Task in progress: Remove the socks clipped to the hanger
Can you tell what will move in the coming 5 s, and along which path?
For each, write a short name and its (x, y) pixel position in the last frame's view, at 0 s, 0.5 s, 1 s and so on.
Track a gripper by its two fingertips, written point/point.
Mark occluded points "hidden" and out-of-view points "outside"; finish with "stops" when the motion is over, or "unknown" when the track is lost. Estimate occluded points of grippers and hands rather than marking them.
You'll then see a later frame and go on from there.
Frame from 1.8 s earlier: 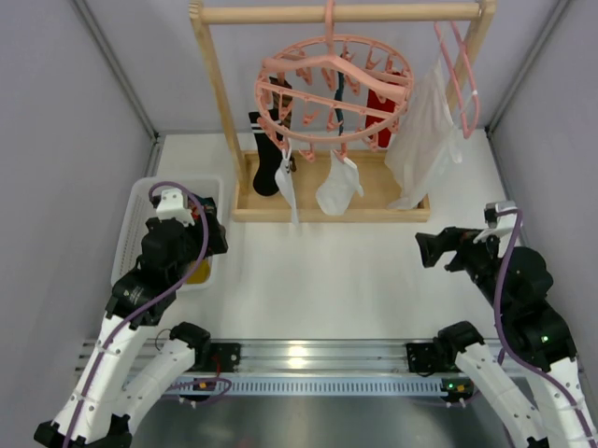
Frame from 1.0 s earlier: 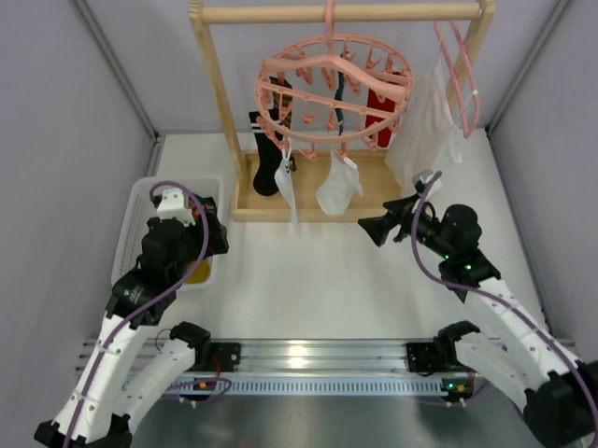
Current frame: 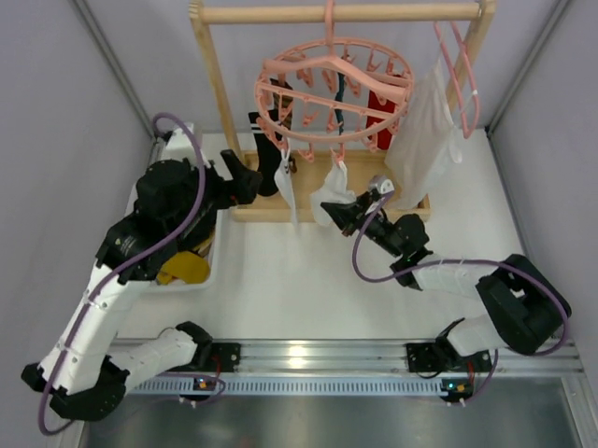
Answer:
white ankle sock: (332, 195) hidden hidden hidden (312, 207) (320, 228) (327, 248) hidden (174, 246) (175, 245) (172, 240)
second white ankle sock: (286, 181) (277, 171) (272, 164) (272, 161) (268, 158) hidden hidden (277, 171) (277, 179) (274, 175) (272, 176)
black sock with white stripes: (266, 154) (263, 143) (267, 136) (271, 134) (266, 130) (270, 133) (270, 138) (269, 137) (273, 145) (271, 139) (274, 138)
brown striped sock: (283, 121) (287, 111) (296, 105) (302, 104) (294, 100) (294, 103) (295, 109) (296, 112) stops
dark green sock: (340, 99) (346, 94) (358, 96) (364, 100) (356, 92) (359, 95) (358, 96) (355, 97) (354, 104) (357, 102) (361, 105)
red sock: (381, 109) (384, 110) (391, 118) (398, 124) (391, 119) (395, 122) (399, 121) (397, 120) (388, 128) (393, 126) (393, 130)
robot's left gripper: (225, 179)/(260, 176) (286, 155)/(331, 159) (291, 151)/(330, 156) (286, 145)/(317, 148) (297, 146)/(305, 146) (298, 147)/(311, 148) (246, 161)/(289, 162) (153, 193)/(198, 183) (126, 210)/(169, 192) (128, 214)/(168, 196) (228, 212)/(266, 210)
robot's right gripper: (321, 202)/(322, 201) (312, 219)/(312, 219) (305, 218)/(305, 218) (303, 220)/(303, 219) (302, 220)/(303, 220) (317, 243)/(318, 242) (313, 257)/(313, 256) (230, 242)/(231, 242) (161, 238)/(169, 225) (208, 249)/(223, 223) (306, 250)/(330, 223)

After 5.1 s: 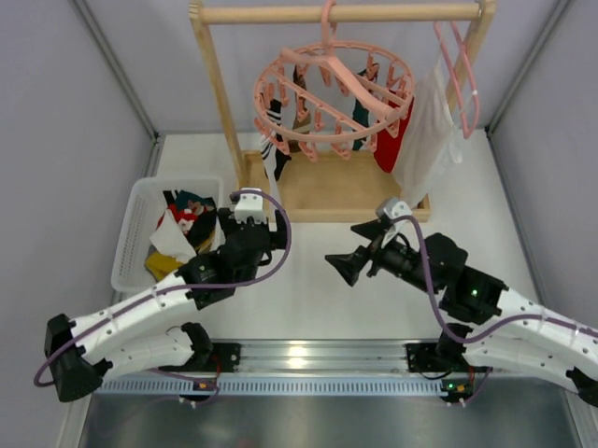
second white ankle sock: (272, 177) (269, 173) (268, 171) (291, 181) (328, 208) (334, 210) (341, 209) (340, 211) (336, 212) (335, 213) (335, 224)
black sock with white stripes: (277, 140) (274, 136) (272, 135) (269, 135) (280, 170) (293, 186) (320, 198) (285, 182) (284, 181) stops
brown striped sock: (301, 112) (301, 112) (300, 112) (299, 112) (285, 125) (260, 170) (262, 173) (259, 162) (267, 137) (261, 132) (263, 133)
dark green sock: (363, 107) (358, 107) (360, 106) (356, 103) (331, 98) (278, 101) (283, 108) (287, 103) (309, 96) (305, 88) (299, 87)
red sock: (392, 133) (391, 130) (392, 129) (390, 128) (377, 99) (320, 95) (323, 91) (335, 90) (354, 89) (353, 85) (345, 82)
pink round clip hanger: (335, 93) (333, 93) (331, 92) (333, 92) (337, 90) (331, 89) (330, 89) (331, 88) (332, 85) stops
robot's left gripper: (245, 219)/(281, 220) (254, 199)/(284, 201) (274, 189)/(274, 189) (314, 207)/(314, 207) (344, 227)/(344, 227) (343, 229)/(343, 229) (343, 230)/(343, 230) (345, 234)/(345, 234) stops
robot's right gripper: (326, 254)/(351, 227) (347, 267)/(369, 237) (341, 267)/(364, 238) (364, 189)/(398, 170) (302, 171)/(336, 154) (309, 163)/(340, 148) (326, 154)/(356, 142) (335, 152)/(363, 141) (322, 161)/(345, 150) (314, 161)/(336, 150) (320, 154)/(329, 150)

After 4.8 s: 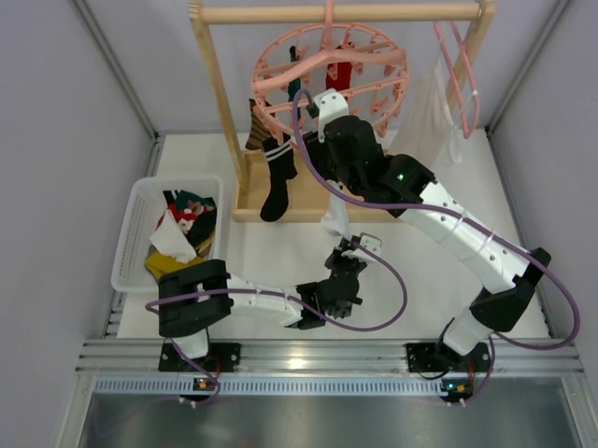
second white ankle sock: (335, 213) (335, 241) (295, 224) hidden hidden (180, 216) (171, 217) (165, 215) stops
black sock with white stripes: (278, 178) (284, 180) (289, 185) (312, 193) (330, 200) (310, 179) (311, 175) (305, 184) (311, 178) (309, 176) (303, 179)
brown striped sock: (261, 133) (266, 134) (267, 150) (282, 164) (299, 173) (299, 148) (298, 141) (302, 145) (299, 142) stops
dark green sock: (294, 86) (307, 88) (296, 107) (319, 113) (347, 110) (342, 100) (342, 101) (347, 112) (345, 112) (342, 105) (342, 103)
red sock: (339, 80) (356, 84) (343, 101) (361, 111) (386, 113) (385, 104) (395, 103) (393, 103) (396, 105) (393, 104) (387, 104)
pink round clip hanger: (330, 81) (333, 81) (336, 95) (356, 104) (379, 107) (371, 96) stops
robot's left gripper: (347, 235)/(347, 235) (345, 236)/(345, 236) (290, 210)/(290, 210) (196, 181)/(196, 181) (174, 185)/(174, 185) (165, 204)/(165, 203) (160, 220)/(182, 196) (157, 193)/(184, 171) (263, 185)/(292, 190) (292, 183)/(316, 193) (308, 175)/(308, 175)
robot's right gripper: (315, 157)/(333, 149) (320, 153)/(329, 148) (321, 170)/(359, 153) (353, 190)/(390, 173) (353, 195)/(390, 177) (348, 193)/(385, 173) (342, 206)/(372, 177) (360, 231)/(383, 189) (393, 213)/(427, 185) (389, 240)/(417, 208) (377, 247)/(402, 212)

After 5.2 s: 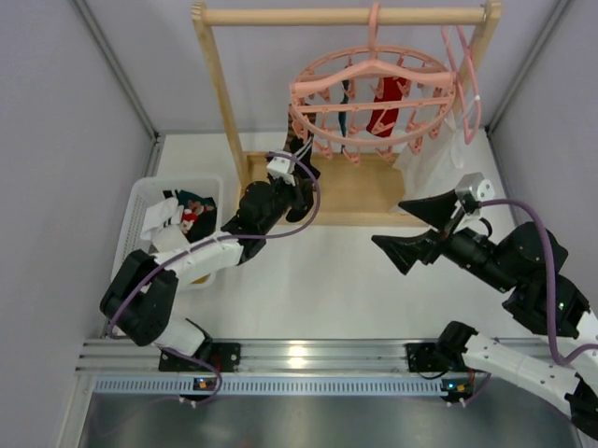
black sock with white stripes: (302, 181) (322, 174) (347, 186) (356, 190) (357, 192) (356, 196) hidden hidden (332, 257) (256, 239) (188, 211)
brown striped sock: (299, 140) (296, 146) (311, 170) (313, 177) (318, 177) (312, 177) (308, 174) (307, 170) (308, 177) (322, 178) (313, 181)
dark green sock: (344, 107) (340, 105) (316, 110) (302, 123) (306, 125) (304, 121) (307, 115) (309, 109) (307, 117) (307, 127) (302, 127)
red sock: (386, 105) (395, 107) (358, 99) (340, 97) (339, 94) (341, 95) (344, 91) (349, 86) (343, 95) stops
robot's left gripper: (313, 180)/(313, 180) (345, 192)/(345, 192) (362, 205)/(362, 205) (360, 205)/(360, 205) (360, 205)/(360, 205) (365, 206)/(365, 206) (367, 207)/(367, 207) (369, 208)/(369, 208) (328, 226)/(328, 226) (246, 209)/(246, 209) (174, 192)/(174, 192)
robot's right gripper: (373, 233)/(398, 202) (382, 154)/(421, 139) (341, 149)/(371, 135) (343, 161)/(369, 149) (347, 161)/(372, 152) (340, 162)/(366, 155) (350, 153)/(370, 149) (356, 149)/(363, 148) (350, 149)/(365, 147) (343, 162)/(386, 148) (375, 195)/(412, 176)

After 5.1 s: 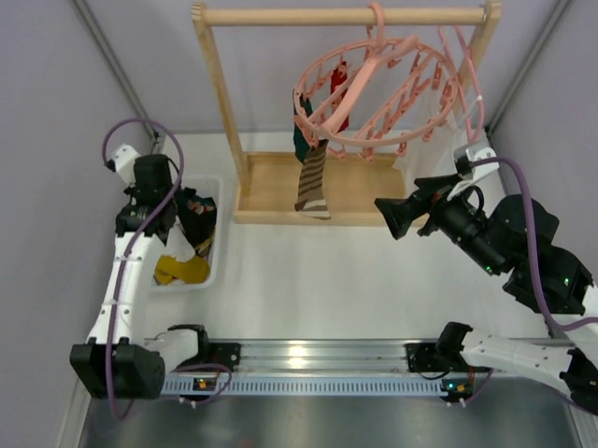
brown striped sock: (312, 182) (311, 182) (312, 182) (311, 182) (286, 176) (282, 185) (322, 189) (358, 189) (371, 198) (368, 200) (361, 200)
dark green sock: (302, 127) (306, 121) (307, 119) (303, 120) (303, 127) (302, 132) (302, 135) (303, 142) (305, 163) (302, 157) (302, 156)
red sock: (340, 96) (339, 101) (345, 98) (342, 101) (340, 103) (339, 103) (337, 103) (329, 105) (307, 110) stops
robot's left gripper: (164, 193)/(164, 193) (152, 207)/(177, 182) (272, 181)/(298, 186) (309, 188)/(314, 191) (275, 170)/(275, 170) (273, 203)/(273, 203) (340, 215)/(340, 215) (372, 220)/(372, 220) stops
robot's right gripper: (377, 197)/(414, 179) (376, 208)/(413, 190) (391, 221)/(426, 203) (379, 232)/(410, 208) (371, 209)/(407, 191) (399, 185)/(441, 176) (396, 171)/(440, 162) (361, 173)/(395, 160) (350, 177)/(380, 165) (346, 171)/(372, 160) (339, 161)/(363, 152)

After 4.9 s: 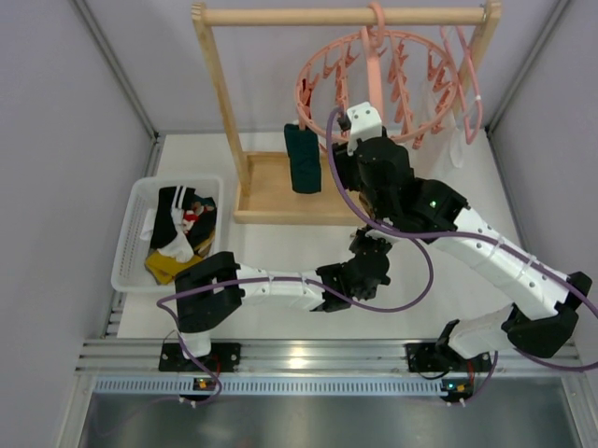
brown striped sock: (365, 200) (350, 201) hidden hidden (136, 191) (167, 214) (160, 212) stops
dark green sock: (303, 159) (299, 147) (301, 150) (295, 157) (303, 147) (294, 151) (303, 140) (295, 140) (304, 135) (303, 140) (299, 138)
red sock: (307, 108) (312, 103) (311, 104) (307, 115) (318, 103) (312, 119) (323, 102) (322, 108) (327, 107) stops
robot's left gripper: (372, 221)/(372, 221) (368, 223)/(368, 223) (303, 213)/(303, 213) (202, 178)/(202, 178) (154, 181)/(162, 175) (172, 185)/(201, 166) (274, 175)/(301, 180) (291, 167)/(316, 177) (286, 145)/(311, 155) (303, 142)/(323, 153) (301, 152)/(301, 152)
robot's right gripper: (339, 162)/(364, 152) (348, 152)/(355, 150) (329, 161)/(359, 150) (342, 184)/(379, 164) (366, 206)/(401, 184) (366, 213)/(402, 194) (375, 219)/(410, 200) (372, 227)/(406, 205) (363, 229)/(395, 205) (348, 229)/(379, 204) (353, 227)/(385, 202)

